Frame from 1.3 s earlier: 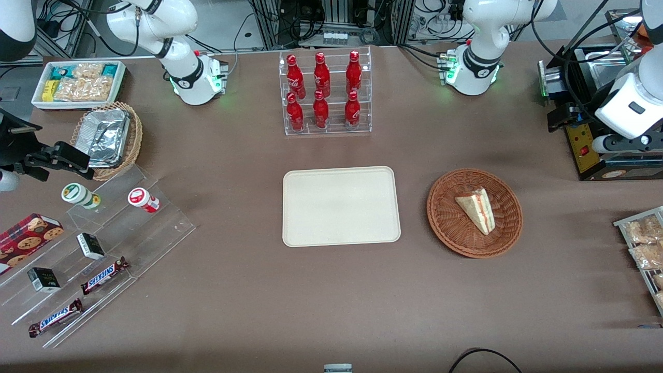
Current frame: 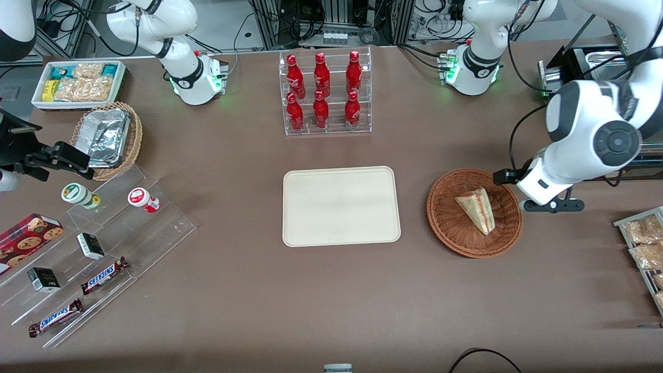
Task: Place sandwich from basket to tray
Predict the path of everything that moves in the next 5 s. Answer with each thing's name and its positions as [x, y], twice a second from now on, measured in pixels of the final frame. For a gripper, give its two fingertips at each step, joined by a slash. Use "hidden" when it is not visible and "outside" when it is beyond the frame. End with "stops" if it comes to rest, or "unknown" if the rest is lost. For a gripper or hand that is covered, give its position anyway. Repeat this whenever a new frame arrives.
triangular wrapped sandwich: [478, 209] [478, 209] [478, 209] [478, 209] [477, 210] [472, 209] [444, 202] [399, 203] [353, 204] [340, 204] [340, 204]
gripper: [499, 182]/[533, 181] [476, 195]/[504, 185] [473, 202]/[493, 184] [466, 208]/[484, 188] [466, 205]/[479, 192] [471, 199]/[474, 196] [439, 182]/[443, 180] [377, 185]/[381, 184] [342, 188]/[346, 187] [336, 191]/[342, 189] [329, 194]/[355, 186]

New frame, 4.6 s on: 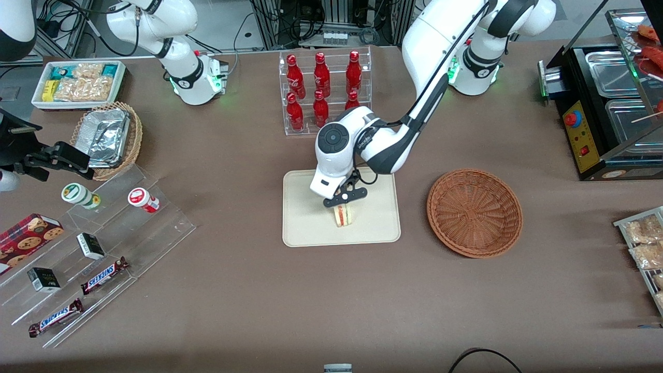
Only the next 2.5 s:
gripper: [333, 193]/[344, 189] [332, 193]/[360, 184] [371, 193]/[402, 184] [434, 188]/[469, 183] [484, 168]/[522, 168] [532, 146]/[573, 146]

